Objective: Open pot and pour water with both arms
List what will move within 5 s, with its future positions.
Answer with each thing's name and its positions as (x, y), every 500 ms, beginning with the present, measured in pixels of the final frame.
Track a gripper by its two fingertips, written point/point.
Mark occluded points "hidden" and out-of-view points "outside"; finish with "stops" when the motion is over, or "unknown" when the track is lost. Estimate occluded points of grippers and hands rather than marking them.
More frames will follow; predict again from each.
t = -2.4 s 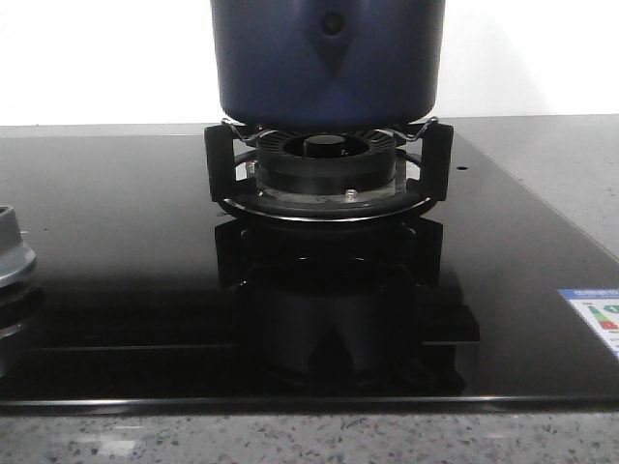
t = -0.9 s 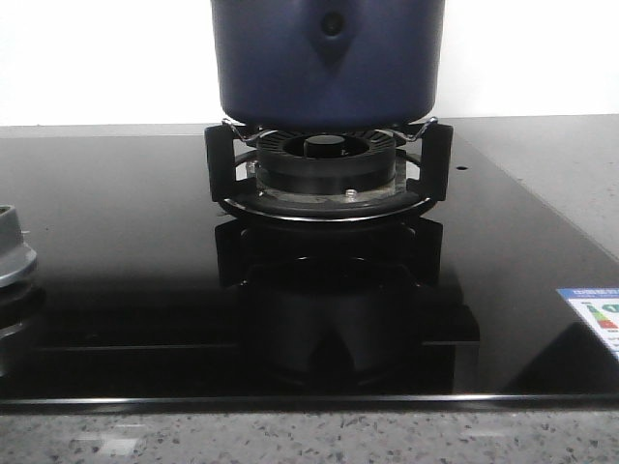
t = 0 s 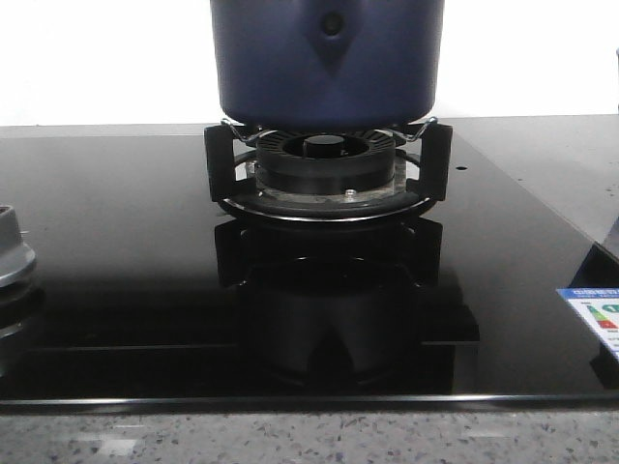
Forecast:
light blue cup: hidden (615, 130) hidden (611, 102) (609, 100) hidden hidden hidden hidden hidden hidden
right gripper: outside (613, 89)/(617, 81) outside (607, 53)/(617, 49) (600, 48)/(616, 44) outside outside outside outside outside outside

